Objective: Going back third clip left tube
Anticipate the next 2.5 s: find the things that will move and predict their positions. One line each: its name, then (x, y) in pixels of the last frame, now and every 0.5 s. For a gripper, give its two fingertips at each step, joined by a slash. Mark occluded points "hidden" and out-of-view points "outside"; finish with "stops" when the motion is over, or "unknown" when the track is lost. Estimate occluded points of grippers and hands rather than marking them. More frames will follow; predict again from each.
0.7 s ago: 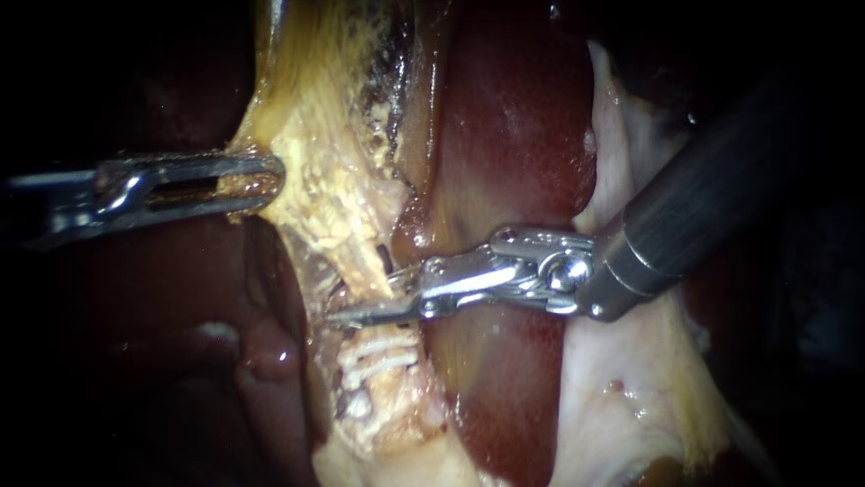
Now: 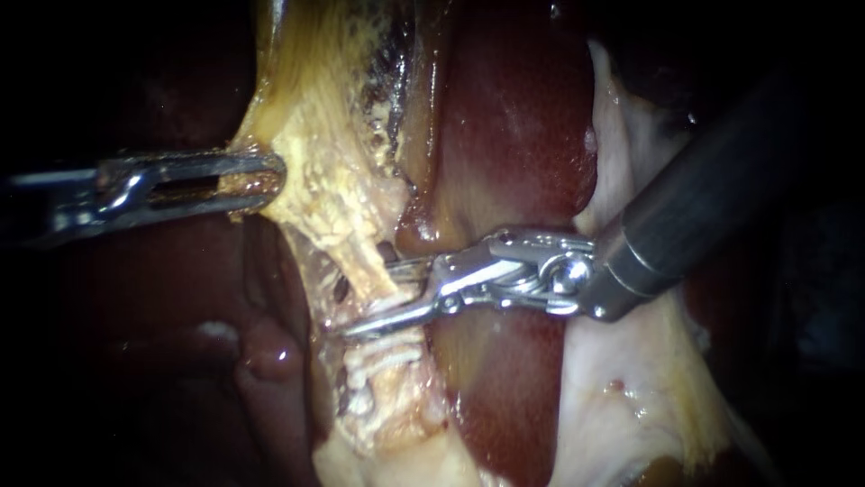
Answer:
yellowish gallbladder with tubes: (338, 189) (336, 191) (334, 192) (347, 193) (360, 194) (368, 195)
white surgical clip: (380, 310) (368, 309) (355, 307) (364, 304) (373, 302) (378, 300)
left gripper: (284, 172)/(278, 191) (285, 170)/(278, 190) (284, 168)/(278, 188) (309, 170)/(303, 190) (334, 172)/(327, 191) (349, 173)/(342, 192)
right gripper: (328, 335)/(354, 276) (381, 363)/(380, 292) (428, 390)/(406, 311) (461, 365)/(441, 282) (494, 341)/(477, 253) (514, 326)/(499, 235)

